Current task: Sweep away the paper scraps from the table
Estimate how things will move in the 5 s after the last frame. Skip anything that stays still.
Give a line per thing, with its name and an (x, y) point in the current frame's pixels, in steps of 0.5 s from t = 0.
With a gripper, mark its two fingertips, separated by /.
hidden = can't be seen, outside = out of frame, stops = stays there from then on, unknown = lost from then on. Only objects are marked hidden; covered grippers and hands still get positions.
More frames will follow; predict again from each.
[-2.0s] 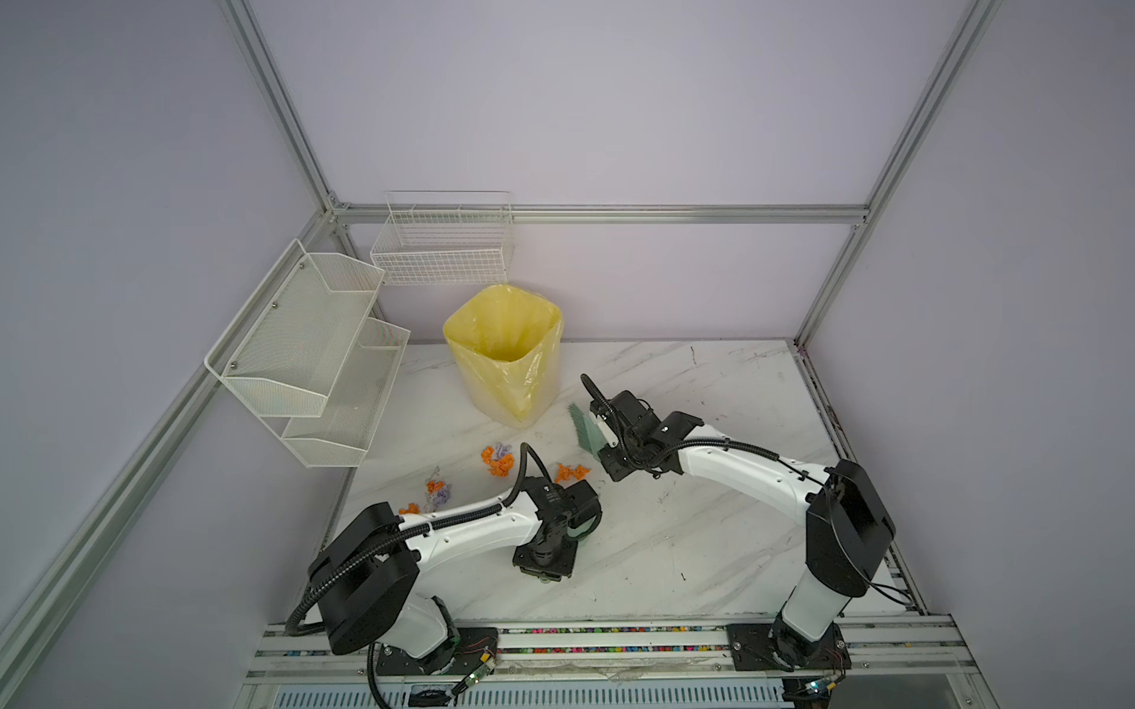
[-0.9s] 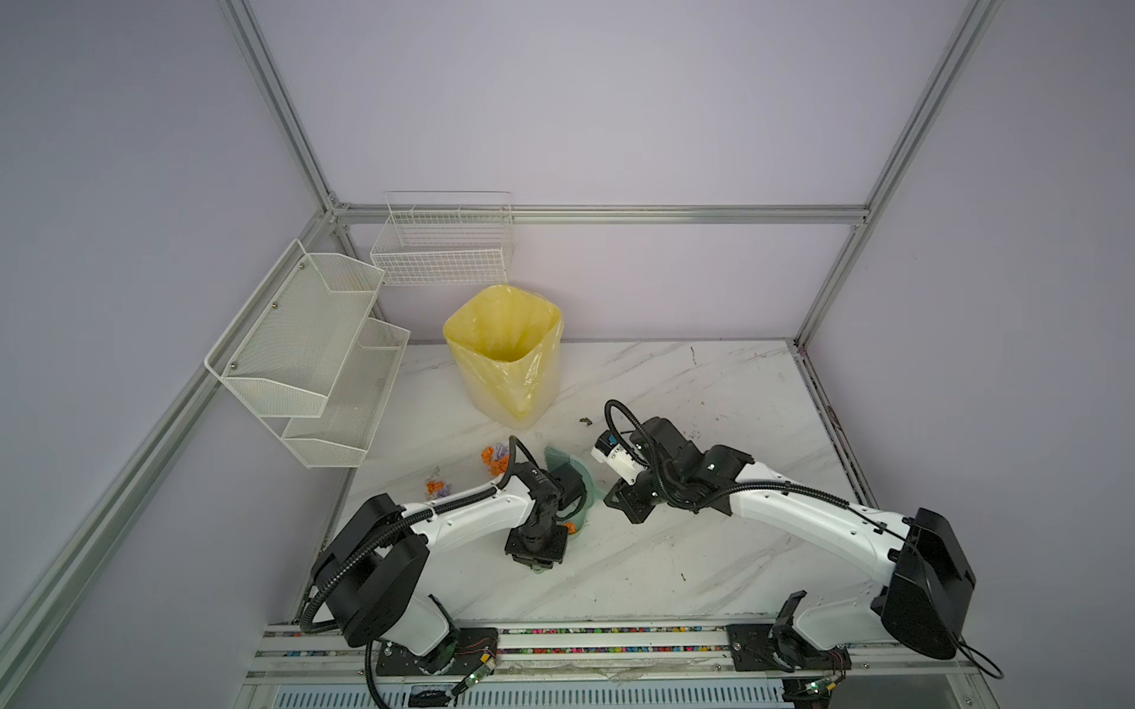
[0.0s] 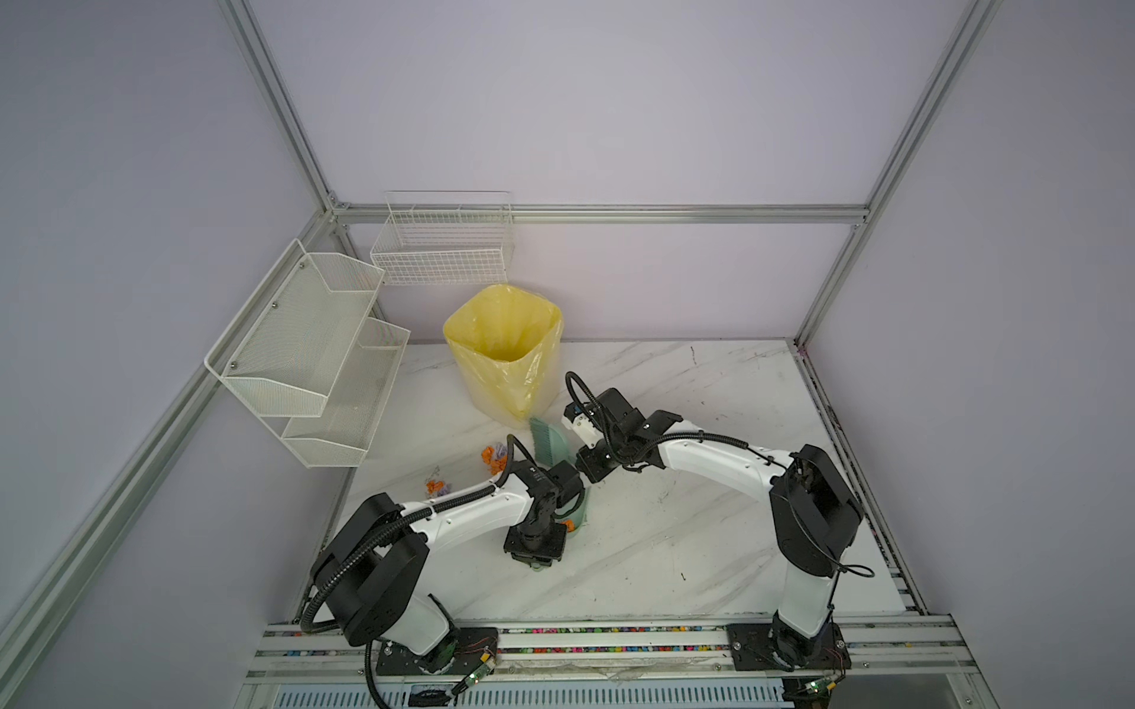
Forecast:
green hand brush: (557, 445) (573, 470) (602, 451) (626, 434) (642, 434) stops
green dustpan: (559, 510) (559, 510) (561, 502) (566, 486) (578, 447) (589, 411) (571, 362) (549, 328) (536, 307) (521, 300) (503, 291)
orange paper scrap: (566, 526) (566, 526) (567, 518) (571, 500) (584, 461) (592, 425) (576, 378) (547, 339) (525, 322) hidden hidden
robot's left gripper: (535, 564)/(546, 565) (535, 563)/(546, 565) (533, 559)/(544, 561) (541, 538)/(551, 540) (554, 499)/(565, 501) (565, 464)/(576, 467) (559, 422)/(570, 423) (548, 389)/(559, 387) (541, 359)/(548, 354) (542, 352)/(543, 344) (529, 327)/(527, 320)
robot's right gripper: (576, 468)/(579, 466) (599, 496)/(602, 493) (629, 469)/(632, 468) (641, 457)/(644, 457) (654, 458)/(658, 458) stops

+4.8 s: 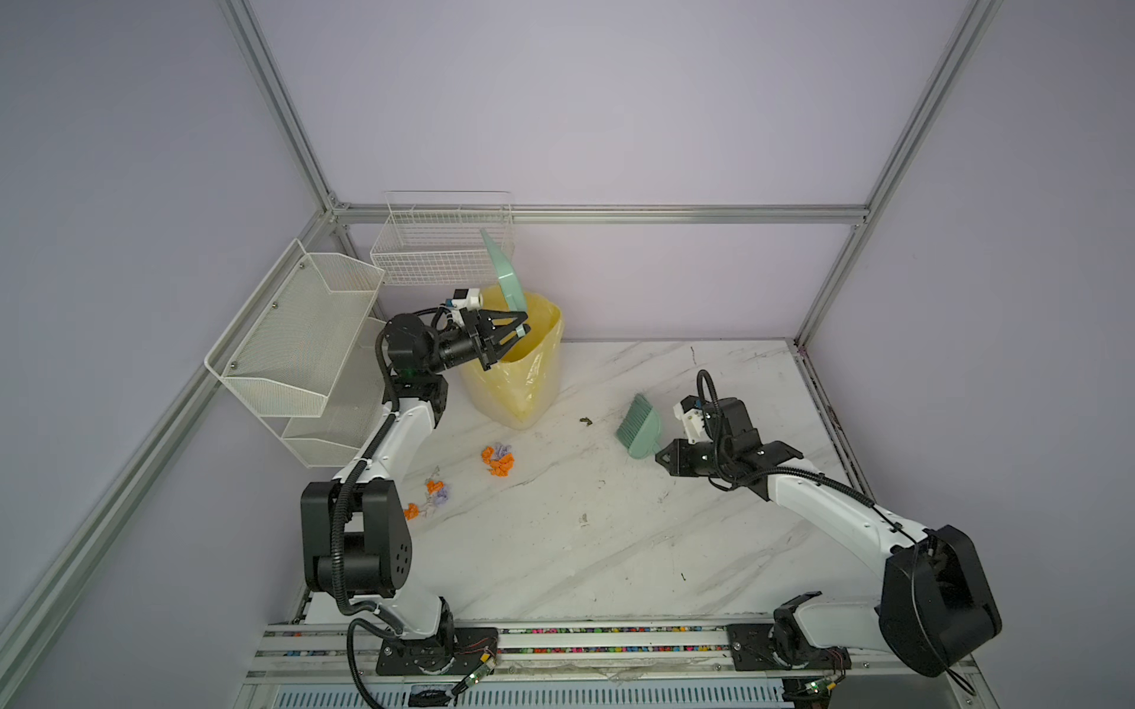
green hand brush: (644, 431) (638, 425) (624, 428) (588, 445) (559, 448) (530, 459) (500, 464) (514, 456) (549, 452) (601, 452) (634, 406)
green dustpan: (507, 280) (499, 303) (485, 343) (461, 406) (452, 417) (447, 425) (442, 435) (443, 437) (465, 440) (507, 444) (537, 456)
orange and purple paper clump: (498, 459) (498, 459) (498, 459) (498, 459) (498, 459) (498, 459) hidden (525, 463) (549, 468) (595, 477) (603, 477)
robot's left gripper: (529, 326)/(527, 318) (526, 345)/(526, 338) (497, 404)/(505, 400) (471, 470)/(481, 466) (460, 477)/(470, 473) (456, 484)/(467, 479) (451, 494)/(462, 489) (454, 494)/(464, 489) (466, 499)/(476, 494) (509, 503)/(519, 501) (530, 514)/(541, 513)
robot's right gripper: (657, 458)/(660, 458) (653, 451)/(656, 451) (644, 445)/(647, 445) (602, 469)/(605, 470) (583, 465)/(586, 467) (548, 480)/(551, 481) (513, 482)/(517, 483) (508, 477)/(511, 479) (571, 465)/(574, 467) (622, 479)/(625, 481) (640, 430)/(643, 432)

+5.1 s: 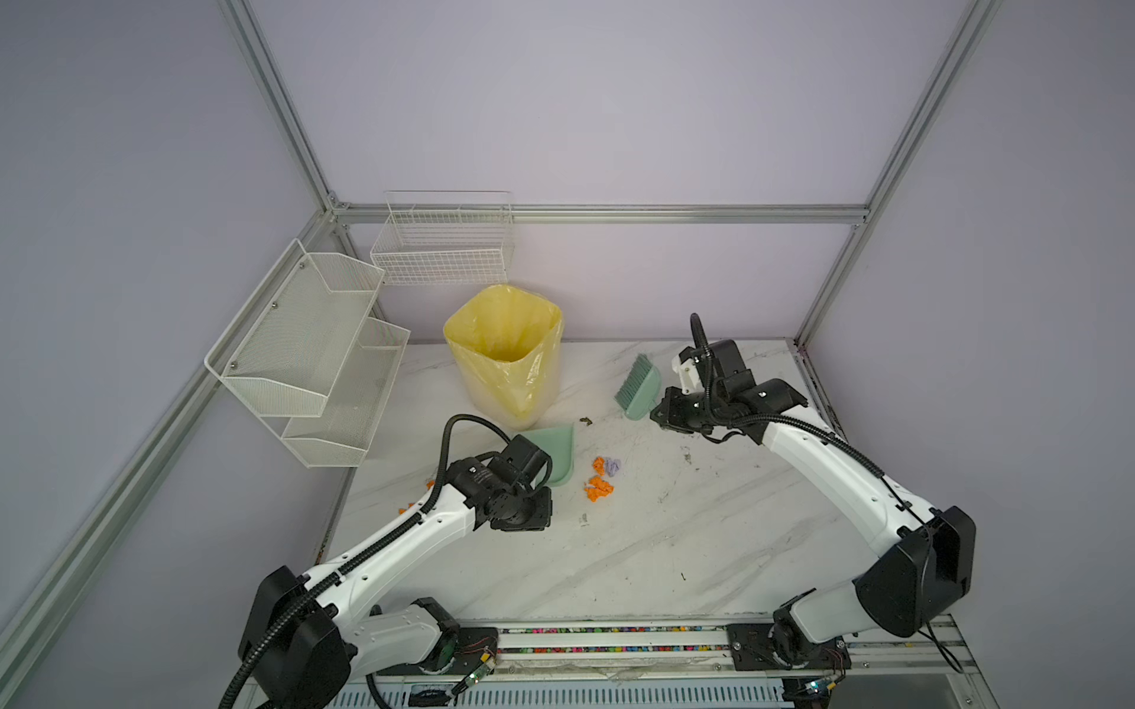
green hand brush: (642, 392) (663, 402) (648, 414) (629, 418) (611, 429) (599, 456) (598, 482) (621, 452) (612, 442) stops
green dustpan: (544, 459) (569, 494) (582, 516) (583, 520) (583, 519) (580, 512) (576, 507) (576, 502) (578, 497) (581, 490) (583, 487)
robot's left gripper: (536, 519)/(547, 518) (546, 556)/(558, 557) (551, 569)/(562, 573) (555, 581)/(566, 584) (555, 580)/(566, 584) (549, 562)/(560, 565) (545, 559)/(555, 563) (546, 551)/(556, 555) (549, 543)/(560, 547) (550, 539)/(560, 543) (555, 532)/(566, 535)
robot's right gripper: (651, 417)/(654, 418) (674, 425)/(678, 425) (662, 432)/(666, 430) (645, 436)/(649, 435) (634, 446)/(637, 444) (616, 478)/(619, 476) (616, 508)/(619, 506) (639, 474)/(642, 473) (630, 460)/(633, 459) (628, 477)/(631, 477) (626, 465)/(629, 465)

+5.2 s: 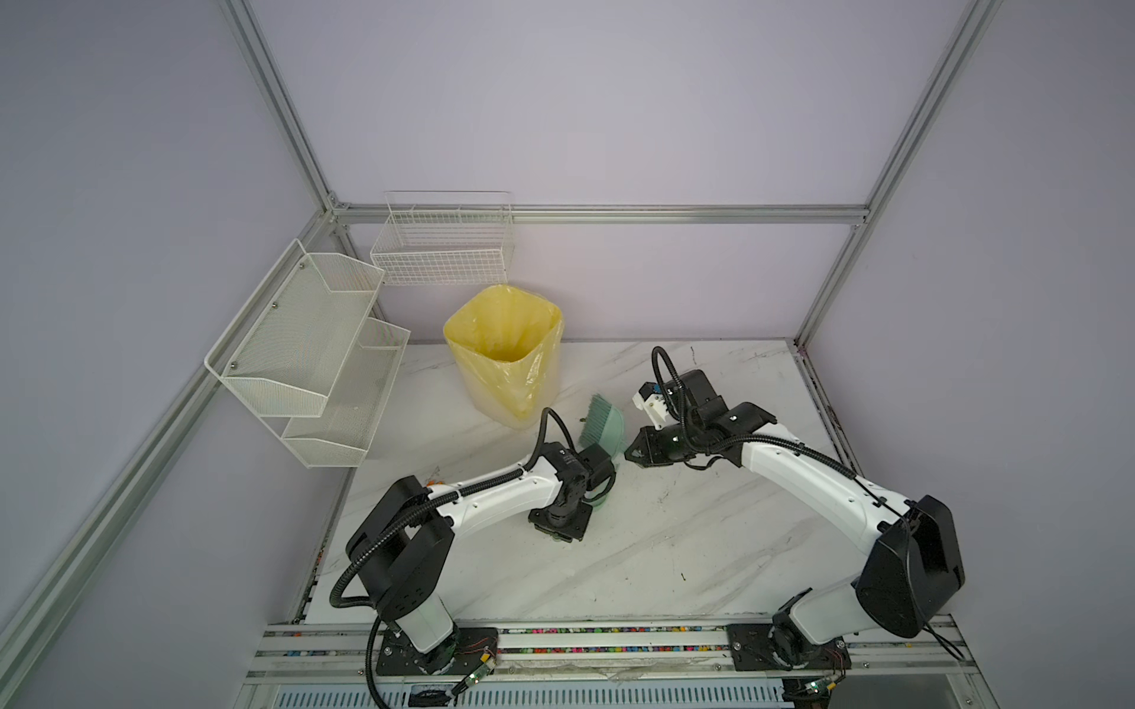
green hand brush: (607, 431) (633, 417) (654, 412) (660, 425) (659, 432) (657, 434) stops
green dustpan: (584, 487) (587, 480) (591, 470) (600, 451) (610, 421) (603, 389) (591, 356) (570, 321) (549, 301) (532, 298) (515, 302)
orange and purple paper clump: hidden hidden hidden (605, 456) (610, 427) (600, 397) (591, 367) (564, 331) (539, 316) (521, 323) hidden
robot's left gripper: (556, 532)/(566, 535) (556, 527)/(567, 531) (561, 520)/(572, 523) (573, 499)/(584, 502) (587, 473)/(598, 476) (583, 444)/(594, 446) (579, 418)/(590, 418) (569, 381)/(579, 378) (558, 358)/(565, 353) (549, 356)/(551, 348) (533, 345)/(533, 337)
robot's right gripper: (626, 456)/(630, 456) (642, 429)/(646, 430) (667, 438)/(671, 439) (667, 447)/(670, 448) (667, 454)/(670, 456) stops

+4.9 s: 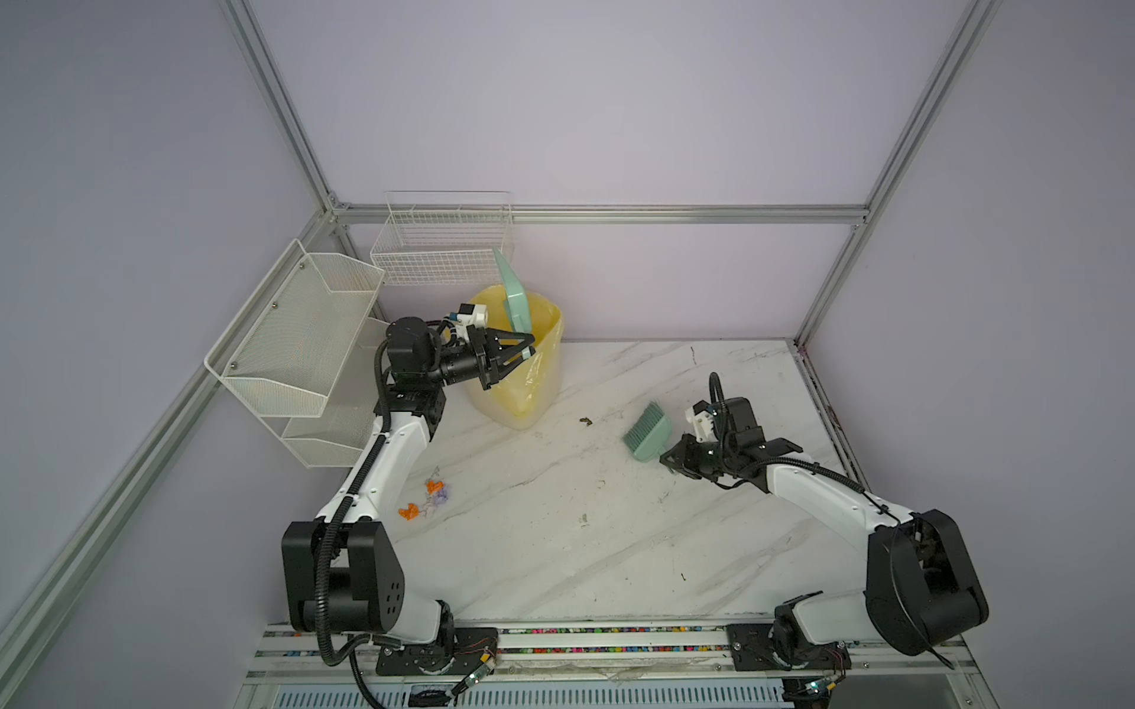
green hand brush: (651, 436) (645, 417) (578, 448) (510, 480) (449, 506) (420, 510) (430, 507) (500, 499) (575, 475) (603, 449) (628, 428)
green dustpan: (516, 300) (513, 314) (495, 340) (478, 366) (465, 386) (467, 386) (469, 386) (479, 386) (505, 397) (525, 424) (531, 455)
small orange paper scrap: (434, 486) (434, 486) (434, 486) (434, 486) (434, 486) hidden hidden (516, 472) (578, 457) hidden hidden
small orange paper scrap: (410, 510) (410, 510) (410, 510) (410, 510) (410, 510) hidden hidden hidden hidden (580, 498) (580, 498)
robot's left gripper: (533, 348)/(533, 340) (528, 374)/(531, 368) (496, 437)/(504, 433) (476, 451)/(486, 448) (473, 451)/(483, 448) (471, 451)/(482, 448) (476, 453)/(486, 450) (479, 451)/(489, 448) (510, 467)/(520, 466) (526, 491)/(537, 490) (526, 520)/(537, 520)
robot's right gripper: (662, 459)/(665, 461) (658, 444)/(661, 445) (597, 474)/(599, 475) (531, 509)/(534, 510) (470, 520)/(473, 520) (437, 523)/(440, 524) (442, 524)/(445, 526) (519, 508)/(522, 510) (602, 501)/(605, 504) (621, 459)/(623, 461) (636, 448)/(640, 449)

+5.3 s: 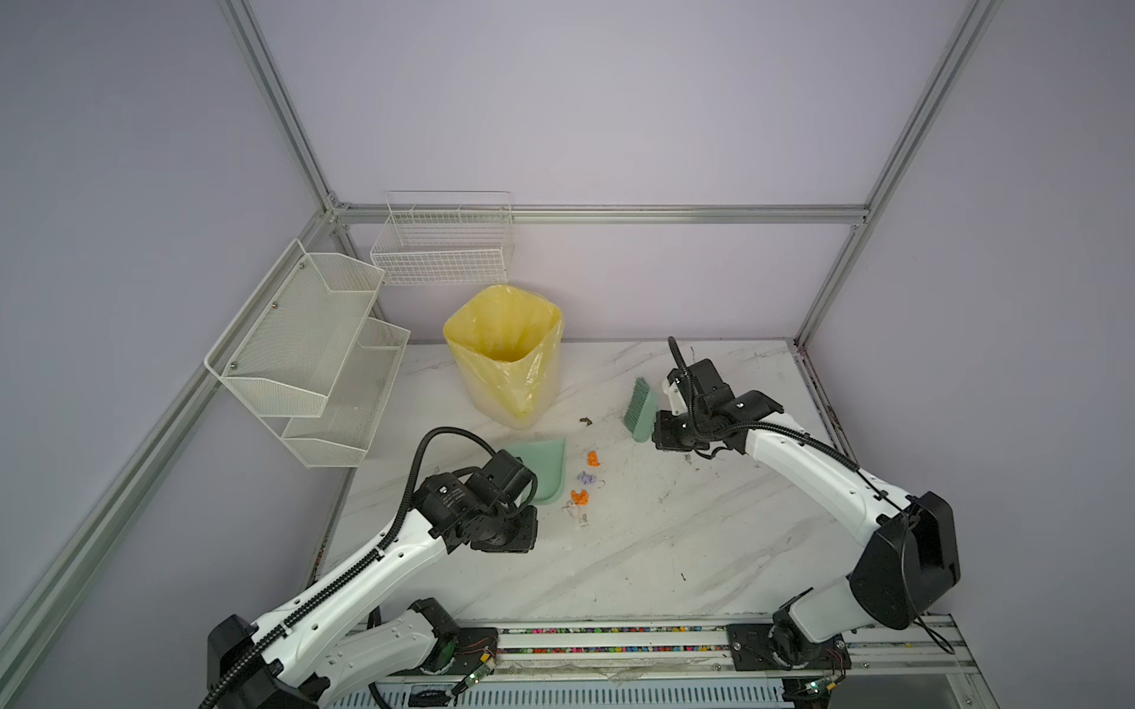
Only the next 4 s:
green hand brush: (644, 415) (622, 418) (615, 415) (617, 417) (611, 423) (601, 431) (582, 477) (590, 479) (609, 440)
green dustpan: (534, 473) (543, 489) (551, 516) (564, 538) (568, 546) (571, 542) (564, 532) (562, 526) (563, 517)
small orange paper scrap: (580, 498) (580, 498) (580, 498) (580, 498) (580, 498) (580, 498) hidden hidden (569, 526)
robot's left gripper: (522, 539)/(533, 539) (525, 557)/(536, 557) (530, 579)/(542, 580) (535, 597)/(547, 599) (532, 608)/(543, 612) (532, 601)/(543, 605) (529, 588)/(541, 591) (529, 581)/(540, 585) (528, 567)/(539, 571)
robot's right gripper: (652, 438)/(657, 439) (635, 442)/(639, 441) (628, 442)/(632, 440) (630, 445)/(634, 444) (631, 442)/(635, 441) (619, 454)/(623, 452) (604, 493)/(608, 490) (611, 517)/(614, 515) (634, 460)/(638, 460)

